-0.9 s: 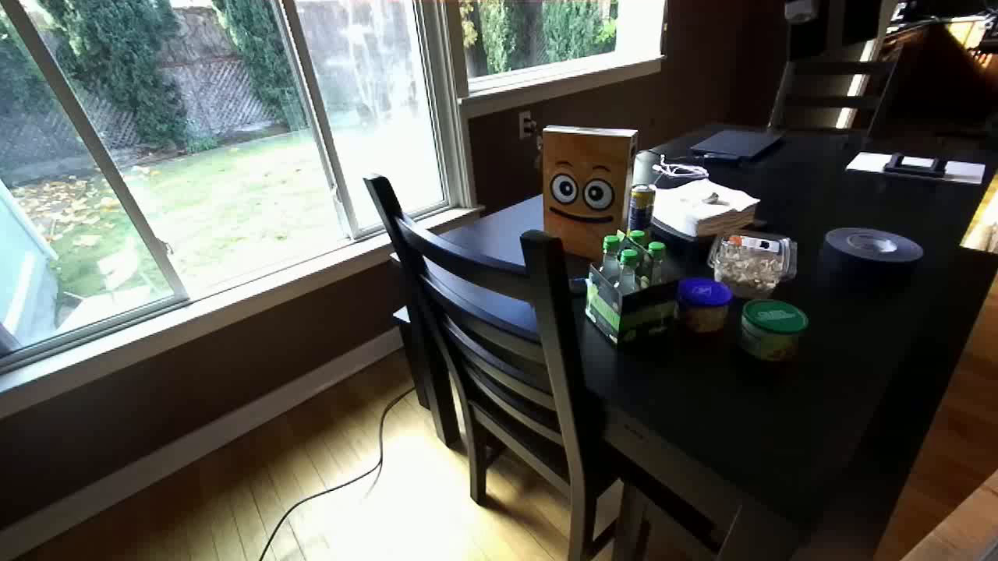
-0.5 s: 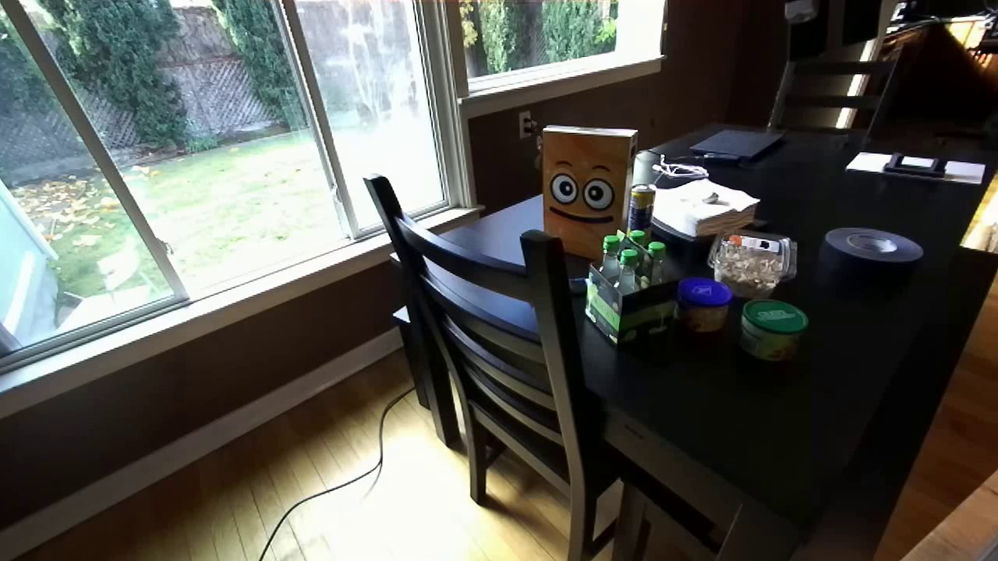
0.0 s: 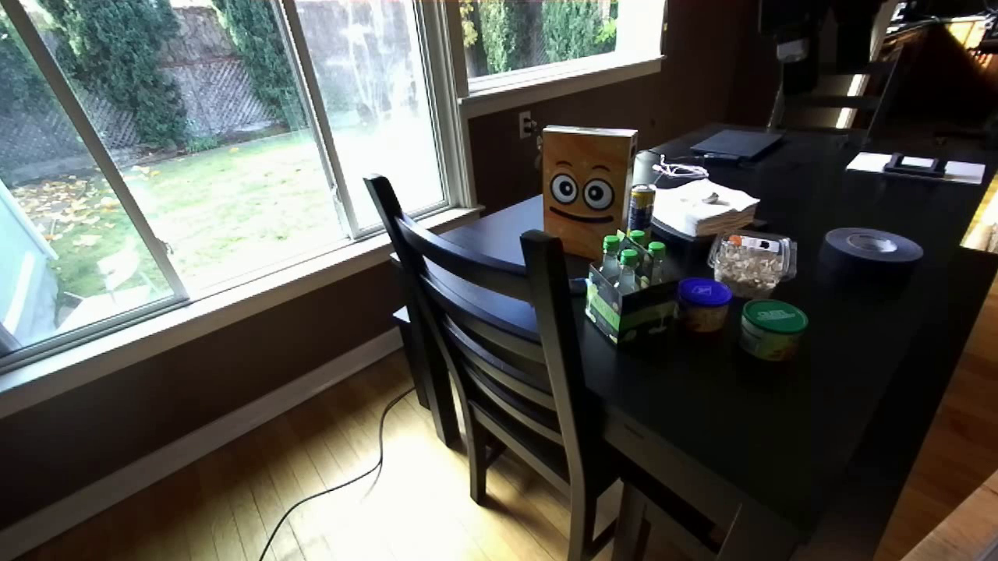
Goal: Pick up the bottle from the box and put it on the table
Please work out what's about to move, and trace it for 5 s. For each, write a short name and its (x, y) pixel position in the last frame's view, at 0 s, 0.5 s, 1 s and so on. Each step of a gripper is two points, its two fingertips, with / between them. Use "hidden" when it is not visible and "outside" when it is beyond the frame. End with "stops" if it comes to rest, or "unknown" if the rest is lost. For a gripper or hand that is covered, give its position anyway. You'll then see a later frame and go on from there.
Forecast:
gripper: (853, 70)/(802, 93) (806, 135)/(746, 165) (749, 177)/(691, 198) (742, 227)/(693, 250) (740, 231)/(695, 255) (716, 231)/(687, 255) (674, 236)/(656, 261) (648, 240)/(638, 262) (637, 251)/(631, 267) stops

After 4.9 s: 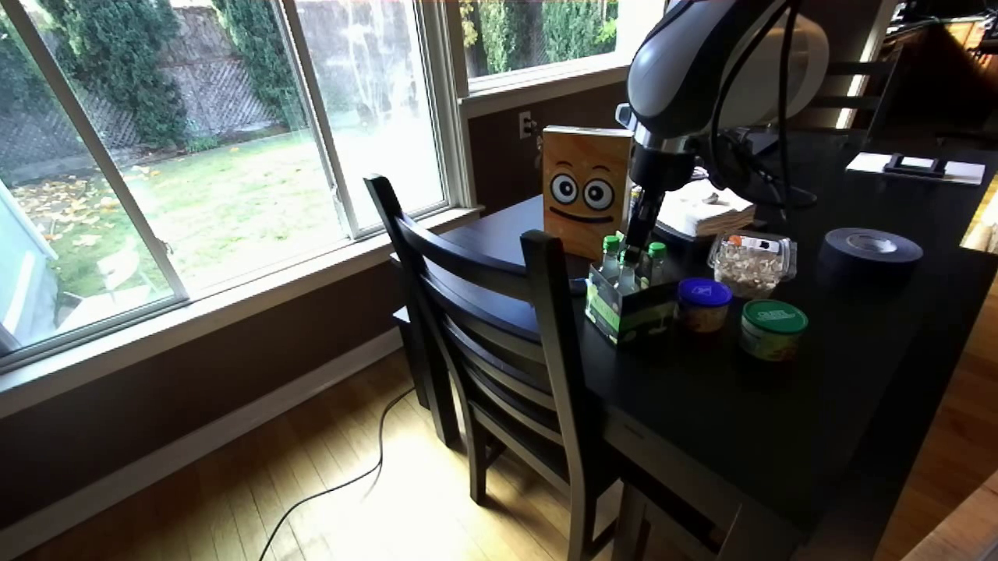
clear bottle with green cap: (627, 295) (626, 295) (626, 295) (617, 275) (602, 244) (588, 212) (576, 216) (566, 241) (558, 265) (556, 269) (554, 274)
gripper: (637, 248)/(631, 261) (633, 247)/(629, 259) (628, 251)/(624, 266) (630, 257)/(627, 266) (629, 213)/(623, 222) (604, 158)/(595, 165) (581, 158)/(571, 164) (574, 197)/(565, 203) (564, 229)/(555, 235) (563, 245)/(554, 252) (563, 250)/(554, 257)

